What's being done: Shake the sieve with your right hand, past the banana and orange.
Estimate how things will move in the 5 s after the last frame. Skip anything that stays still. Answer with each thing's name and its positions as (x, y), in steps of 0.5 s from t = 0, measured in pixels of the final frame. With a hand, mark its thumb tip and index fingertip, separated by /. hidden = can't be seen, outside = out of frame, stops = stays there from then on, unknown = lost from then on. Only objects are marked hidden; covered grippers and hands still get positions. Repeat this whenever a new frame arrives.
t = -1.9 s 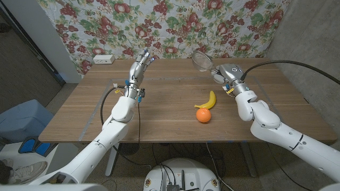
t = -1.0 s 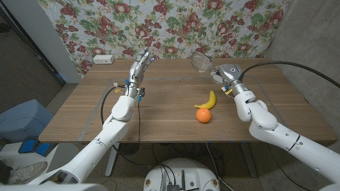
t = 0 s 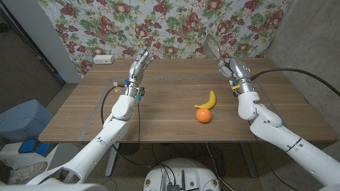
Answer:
metal sieve with dark handle: (217, 53) (215, 53) (211, 56) (206, 61) (203, 66) (201, 70) (205, 65) (211, 57) (214, 53) (213, 53) (209, 57)
right robot hand: (220, 64)/(223, 61) (218, 64)/(221, 61) (216, 65)/(219, 62) (212, 70)/(215, 66) (209, 74)/(212, 71) (209, 76)/(211, 72) (211, 73)/(215, 69) (216, 67)/(219, 64) (218, 64)/(221, 61) (217, 64)/(221, 61) (214, 66)/(217, 63)

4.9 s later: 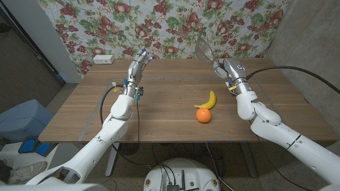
metal sieve with dark handle: (210, 56) (204, 60) (199, 68) (199, 68) (200, 68) (204, 61) (212, 53) (215, 51) (212, 51) (206, 55) (201, 61)
right robot hand: (215, 66)/(218, 63) (210, 69)/(214, 65) (206, 74)/(209, 70) (206, 74)/(209, 70) (206, 74)/(210, 70) (210, 69)/(213, 66) (216, 63)/(220, 60) (218, 61)/(222, 58) (216, 61)/(220, 59) (212, 65)/(216, 62) (208, 69)/(212, 65)

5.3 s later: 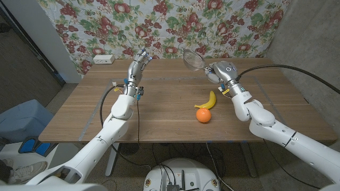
metal sieve with dark handle: (200, 64) (199, 65) (204, 59) (212, 51) (212, 51) (207, 53) (203, 57) (200, 61) (197, 65) (201, 62) (207, 56)
right robot hand: (207, 71)/(210, 67) (207, 73)/(210, 68) (211, 67)/(214, 64) (216, 62)/(220, 59) (216, 61)/(219, 58) (212, 63)/(216, 60) (208, 66)/(212, 63) (205, 69)/(209, 65) (202, 72)/(206, 68) (206, 69)/(210, 65) (211, 65)/(215, 62)

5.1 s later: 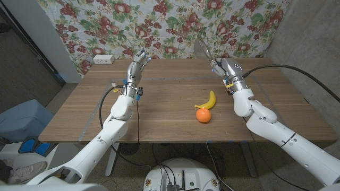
metal sieve with dark handle: (208, 55) (209, 53) (207, 54) (203, 56) (198, 59) (194, 62) (190, 67) (186, 71) (184, 75) (183, 79) (183, 83)
right robot hand: (212, 64)/(216, 61) (214, 62)/(217, 59) (212, 63)/(216, 60) (208, 65)/(212, 62) (204, 68)/(208, 64) (200, 71)/(204, 66) (196, 74)/(200, 69) (194, 77)/(197, 72) (192, 80)/(194, 76) (190, 84)/(193, 79) (189, 86)/(191, 82)

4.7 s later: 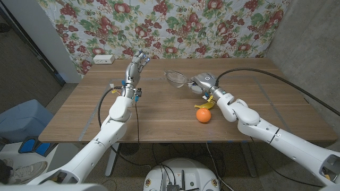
metal sieve with dark handle: (183, 81) (183, 85) (183, 87) (184, 89) (184, 92) (183, 95) (178, 99) stops
orange: (203, 115) (203, 115) (203, 115) (203, 115) (203, 115) (201, 117) (197, 120) (179, 127) (180, 127) (189, 124) (193, 125)
right robot hand: (190, 85)/(192, 80) (189, 88)/(191, 83) (189, 90)/(190, 85) (189, 91)/(190, 87) (189, 93)/(190, 88) (187, 95)/(189, 88) (184, 96)/(188, 86) (181, 90)/(188, 83) (182, 84)/(188, 79) (184, 78)/(188, 75) (191, 73)/(189, 70)

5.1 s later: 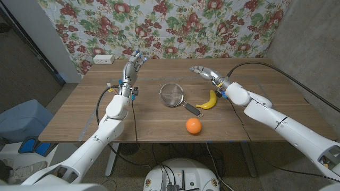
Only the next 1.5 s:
orange: (193, 126) (178, 130) (182, 125) (190, 122)
right robot hand: (192, 72)/(190, 68) (198, 70)/(195, 63) (204, 68)/(201, 59) (207, 67)/(207, 57)

